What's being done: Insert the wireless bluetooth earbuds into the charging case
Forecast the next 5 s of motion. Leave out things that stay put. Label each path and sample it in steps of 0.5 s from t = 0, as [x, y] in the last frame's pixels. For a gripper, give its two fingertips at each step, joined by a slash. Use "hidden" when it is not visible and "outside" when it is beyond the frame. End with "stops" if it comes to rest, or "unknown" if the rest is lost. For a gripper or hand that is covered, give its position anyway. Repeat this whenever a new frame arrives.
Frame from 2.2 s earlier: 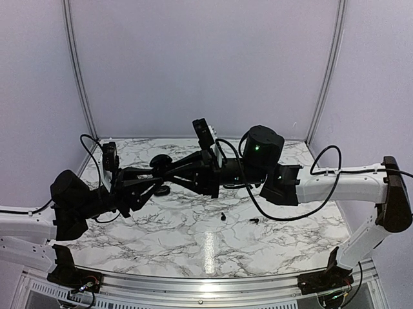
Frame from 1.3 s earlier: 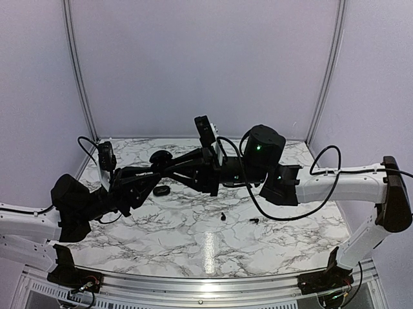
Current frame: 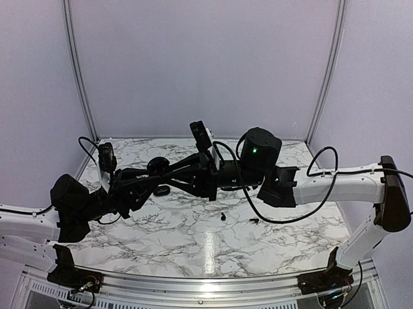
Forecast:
round black charging case: [158, 168] [158, 170] [158, 171] [158, 171] [160, 172] [162, 176] [166, 187] [166, 194] [164, 195] stops
robot's left gripper: [160, 173]/[160, 179] [160, 175]/[160, 182] [160, 175]/[160, 182] [159, 175]/[159, 183] [159, 176]/[159, 181] [162, 181]/[162, 187] [166, 191]/[166, 197] [164, 196]/[165, 202] [161, 199]/[162, 205] stops
robot's right gripper: [164, 178]/[164, 173] [164, 179]/[164, 174] [164, 180]/[164, 175] [164, 180]/[164, 175] [164, 180]/[164, 174] [168, 180]/[169, 168] [170, 181]/[171, 170] [178, 175]/[180, 164] [222, 188]/[228, 183] [224, 212]/[235, 208] [220, 218]/[232, 212]

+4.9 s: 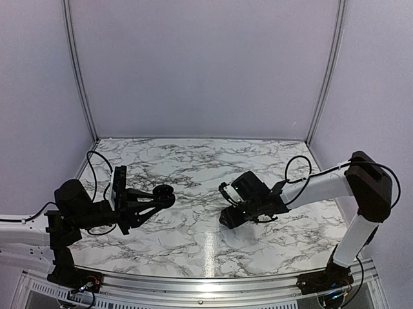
robot's right gripper: [221, 221]/[233, 215] [223, 217]/[235, 210] [226, 215]/[236, 209] [224, 216]/[231, 212] [226, 218]/[231, 215] [227, 217]/[231, 214] [227, 214]/[229, 213] [225, 212]/[231, 207] [221, 211]/[227, 207] stops

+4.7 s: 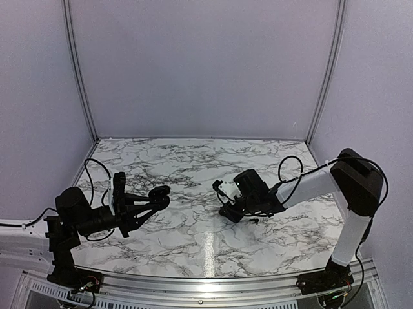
round black charging case: [159, 199] [159, 199] [159, 200] [162, 215] [166, 227] [169, 232] [171, 236] [173, 240] [174, 241] stops
black earbud: [223, 211] [223, 211] [223, 209] [220, 201] [205, 207] [185, 229] [181, 238] [179, 243] stops
robot's left gripper: [156, 202]/[158, 207] [156, 202]/[158, 207] [156, 202]/[158, 207] [160, 218]/[161, 225] [162, 228]/[163, 235] [164, 233]/[165, 240] [166, 239]/[166, 246] [169, 241]/[169, 248] [171, 241]/[171, 248] stops
robot's right gripper: [221, 213]/[226, 208] [222, 213]/[227, 208] [224, 212]/[226, 210] [221, 203]/[222, 202] [209, 210]/[210, 208] [189, 229]/[190, 226] [184, 240]/[184, 238] [183, 247]/[182, 244] stops

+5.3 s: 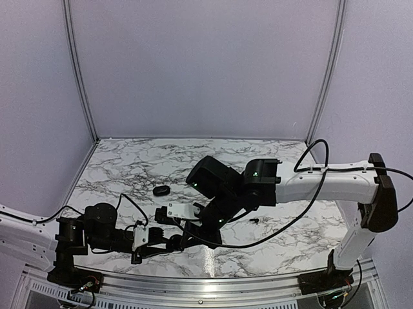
round black charging case: [175, 243] [175, 243] [175, 243] [175, 244] [176, 244] [176, 244] [176, 244] [177, 245] [177, 241] [166, 223] [146, 203]
black earbud: [179, 245] [178, 245] [178, 245] [178, 245] [178, 245] [179, 246] [179, 246] [179, 247] [175, 253] [169, 262] [169, 261]
robot's left gripper: [172, 244]/[172, 251] [171, 243]/[171, 250] [171, 243]/[171, 250] [171, 245]/[171, 252] [172, 244]/[172, 251] [171, 242]/[172, 249] [172, 244]/[172, 251] [172, 243]/[172, 251] [173, 244]/[173, 251] [159, 222]/[161, 228] [142, 207]/[145, 211]
robot's right gripper: [183, 246]/[183, 246] [181, 247]/[181, 247] [181, 247]/[181, 246] [182, 246]/[182, 245] [182, 246]/[182, 246] [183, 247]/[183, 247] [183, 247]/[183, 247] [183, 247]/[183, 247] [183, 246]/[183, 246] [194, 235]/[195, 221] [189, 244]/[192, 229]

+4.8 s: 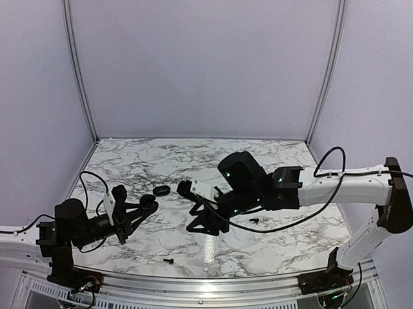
round black charging case: [148, 204] [142, 203] [138, 204] [137, 205] [137, 204] [138, 204] [142, 210] [153, 226] [166, 246] [177, 239] [181, 233]
black earbud: [169, 261] [169, 261] [169, 261] [169, 261] [169, 261] [169, 260] [171, 253] [179, 240] [194, 232] [191, 233] [189, 234]
robot's left gripper: [146, 208]/[149, 213] [139, 205]/[142, 209] [134, 207]/[137, 210] [135, 208]/[138, 212] [135, 207]/[138, 211] [135, 208]/[138, 212] [135, 209]/[139, 213] [146, 221]/[149, 226] [161, 250]/[162, 256] [173, 239]/[174, 246] [176, 233]/[177, 240]
robot's right gripper: [188, 230]/[191, 215] [176, 244]/[181, 228] [175, 266]/[178, 250] [173, 267]/[175, 254] [171, 266]/[172, 255] [169, 261]/[170, 256] [173, 260]/[174, 256] [183, 235]/[184, 231] [197, 235]/[198, 230] [193, 236]/[194, 230] [193, 241]/[194, 235]

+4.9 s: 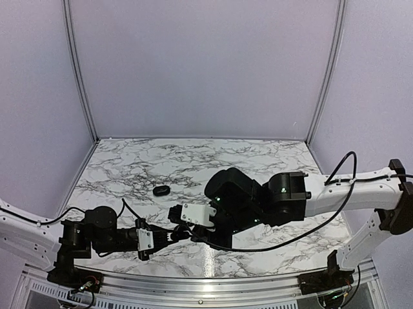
round black charging case: [181, 233] [180, 234] [180, 235] [180, 236] [181, 233] [180, 230] [180, 229] [179, 228] [177, 223] [176, 220] [176, 220]
black earbud: [189, 234] hidden hidden hidden hidden hidden hidden hidden hidden [181, 224] [181, 224]
robot's left gripper: [176, 232]/[177, 240] [177, 233]/[178, 240] [177, 232]/[178, 239] [178, 234]/[179, 241] [177, 231]/[178, 238] [177, 229]/[178, 236] [177, 229]/[178, 236] [176, 228]/[178, 236] [174, 223]/[176, 230] stops
robot's right gripper: [193, 239]/[194, 234] [190, 240]/[191, 234] [187, 242]/[189, 236] [188, 243]/[189, 238] [187, 241]/[189, 235] [185, 238]/[186, 233] [185, 239]/[186, 234] [183, 236]/[184, 231] [179, 232]/[182, 223] [179, 233]/[184, 217] [187, 234]/[192, 213]

